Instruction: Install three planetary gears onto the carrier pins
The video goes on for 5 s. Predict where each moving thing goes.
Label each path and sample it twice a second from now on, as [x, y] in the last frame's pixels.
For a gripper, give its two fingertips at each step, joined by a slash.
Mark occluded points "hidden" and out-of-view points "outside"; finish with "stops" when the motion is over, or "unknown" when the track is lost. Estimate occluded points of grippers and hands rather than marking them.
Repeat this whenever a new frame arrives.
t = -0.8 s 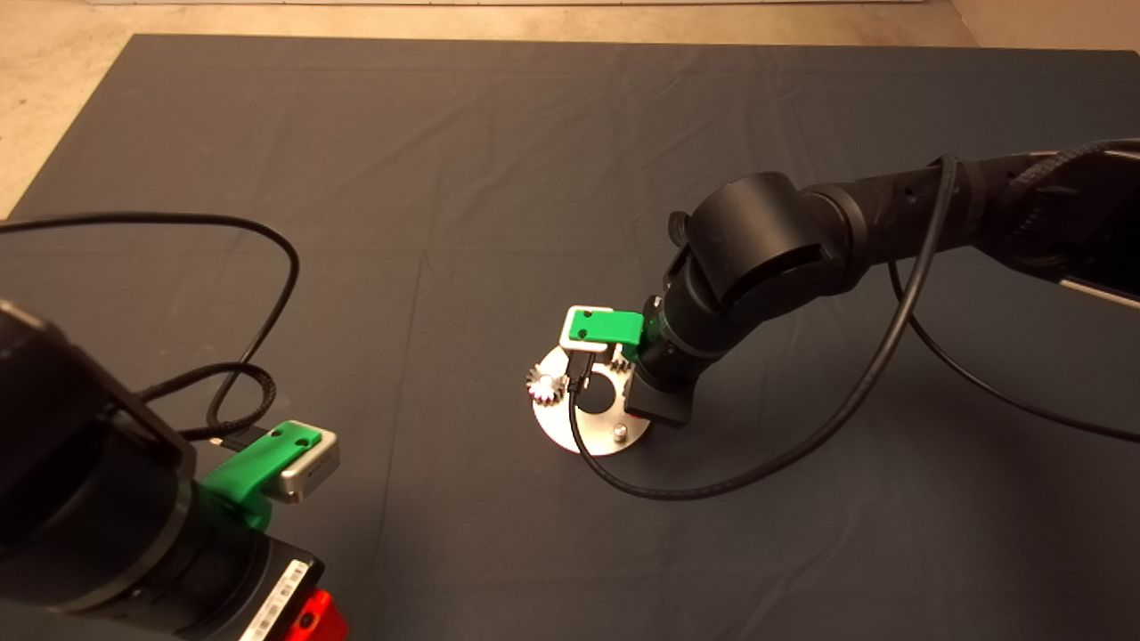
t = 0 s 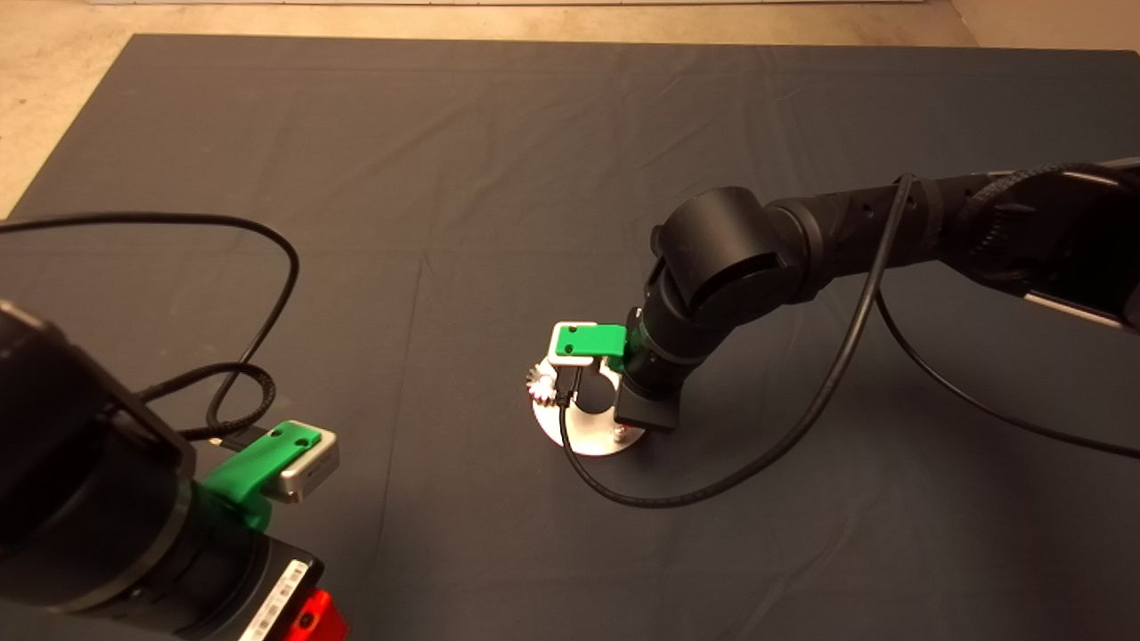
small silver planetary gear: hidden [636, 409] [632, 420] [630, 427] stops
right gripper: [636, 410]/[643, 376] [636, 425]/[641, 391] [632, 436]/[638, 402] [630, 443]/[634, 410] stops

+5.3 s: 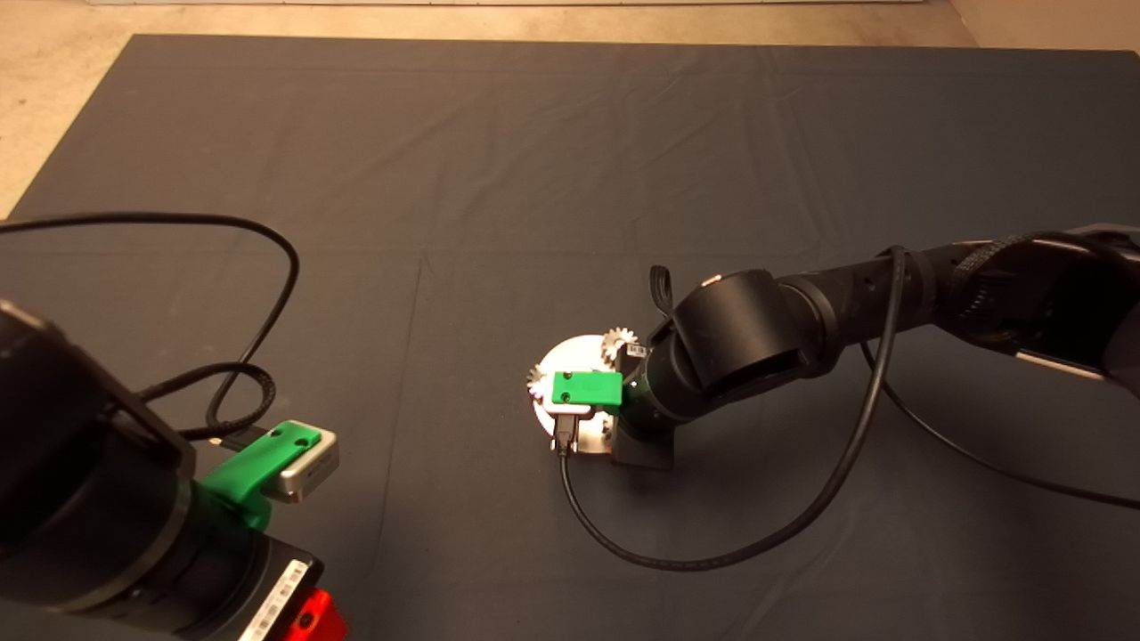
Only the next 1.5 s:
right gripper: [623, 442]/[627, 408] [622, 443]/[625, 409] [615, 456]/[623, 397] [613, 445]/[635, 384]

